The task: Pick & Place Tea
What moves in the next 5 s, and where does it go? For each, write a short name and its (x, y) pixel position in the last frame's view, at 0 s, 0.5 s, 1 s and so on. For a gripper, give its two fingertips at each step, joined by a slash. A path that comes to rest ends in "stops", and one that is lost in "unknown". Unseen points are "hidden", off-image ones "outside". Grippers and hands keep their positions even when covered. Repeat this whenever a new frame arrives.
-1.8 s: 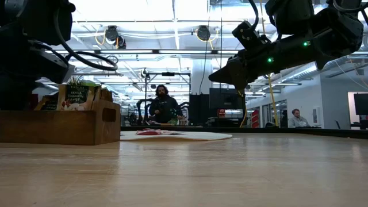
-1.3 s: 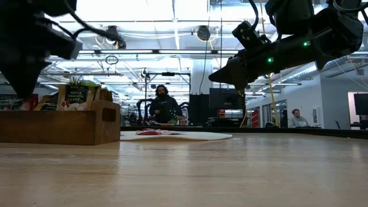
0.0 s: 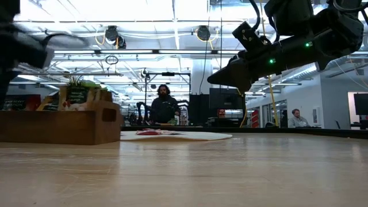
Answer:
red strawberry tea packet: (14, 113) (17, 113) (16, 113) (19, 110) (22, 110) (22, 114) (26, 114) (19, 114) (15, 113) (18, 114) (19, 114)
robot's left gripper: outside (8, 113)/(8, 113) outside (4, 121)/(4, 121) (8, 113)/(8, 113) (10, 126)/(10, 126) (25, 122)/(25, 122) (18, 127)/(18, 127) (2, 134)/(2, 134) (30, 117)/(30, 117) (37, 105)/(37, 106)

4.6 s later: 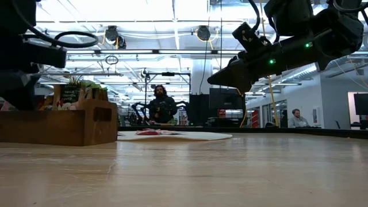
robot's left gripper: (31, 116)/(31, 117) (46, 94)/(46, 94) (95, 35)/(95, 35) outside (98, 3)/outside stops
robot's right gripper: (207, 80)/(209, 79) (207, 80)/(209, 78) (207, 80)/(209, 79) (188, 83)/(192, 82) (160, 93)/(164, 93) (155, 114)/(161, 115) (160, 120)/(165, 123) (177, 120)/(178, 121) (189, 134)/(190, 132) (190, 129)/(189, 127) (166, 126)/(166, 126)

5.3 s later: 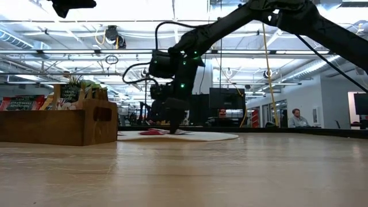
round white mat: (173, 136) (181, 137) (183, 137) (183, 137) (187, 137) (190, 137) stops
red strawberry tea packet: (178, 133) (191, 133) (197, 131) (199, 134) (205, 134) (210, 134) (217, 134) (212, 135) (212, 135) (211, 133) (198, 109)
crimson tea packet: (151, 133) (161, 133) (163, 133) (164, 133) (167, 134) (171, 134) stops
pale pink tea packet: (112, 133) (122, 133) (124, 133) (124, 133) (127, 133) (130, 133) stops
robot's right gripper: (180, 137)/(180, 137) (194, 110)/(194, 110) (195, 131)/(195, 131) (206, 117)/(206, 117) (191, 125)/(190, 126) (198, 135)/(196, 135) (206, 132)/(205, 132) (206, 129)/(206, 129) (216, 136)/(216, 137) (219, 141)/(219, 141) (214, 124)/(214, 124)

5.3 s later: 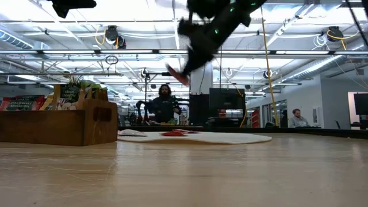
red strawberry tea packet: (178, 75) (166, 45) (159, 23) (160, 26) (158, 26) (156, 26) (154, 30) (152, 31) (136, 17) (123, 4) (58, 44)
robot's left gripper: (98, 4)/outside outside (142, 21)/(147, 18) (149, 23)/(154, 21) (150, 23)/(155, 21) (149, 29)/(154, 27) (150, 27)/(151, 27) (147, 30)/(149, 30) (132, 23)/(132, 23) outside (35, 61)/(35, 61)
robot's right gripper: (180, 81)/(180, 81) (161, 31)/(162, 31) (158, 25)/(158, 25) (159, 27)/(159, 27) (159, 28)/(160, 28) (158, 28)/(158, 28) (158, 32)/(158, 32) (159, 33)/(160, 34) (155, 48)/(159, 48) (157, 66)/(161, 65) (157, 65)/(161, 65)

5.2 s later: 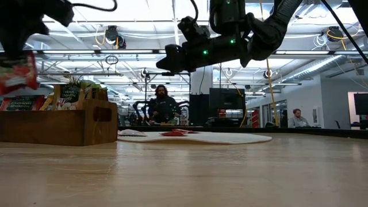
red strawberry tea packet: (16, 73) (8, 94) (14, 103) (17, 108) (13, 112) (13, 112) (17, 112) (17, 112) (25, 112) (32, 112) (29, 112)
robot's left gripper: (8, 60)/(8, 60) (6, 78)/(6, 78) (13, 94)/(12, 94) (22, 93)/(18, 96) (19, 87)/(7, 91) outside outside outside (1, 129)/(1, 129) (25, 125)/(25, 125) (7, 121)/(7, 121)

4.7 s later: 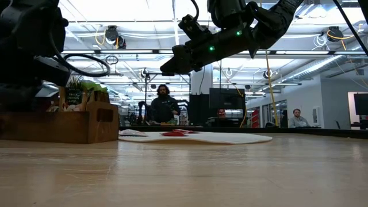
robot's left gripper: (22, 123)/(22, 123) (0, 123)/outside (4, 133)/(4, 133) (17, 124)/(17, 124) (26, 108)/(26, 108) (70, 71)/(70, 72) (107, 17)/(102, 9) (113, 35)/(109, 25) (141, 63)/(144, 58) (173, 111)/(178, 110) (185, 120)/(189, 121)
robot's right gripper: (161, 69)/(164, 68) (161, 69)/(164, 68) (161, 70)/(164, 69) (161, 69)/(164, 68) (161, 69)/(164, 68) (161, 71)/(164, 70) (167, 87)/(169, 85) (186, 106)/(189, 105) (175, 87)/(178, 91) (203, 53)/(205, 56) (214, 61)/(216, 64)

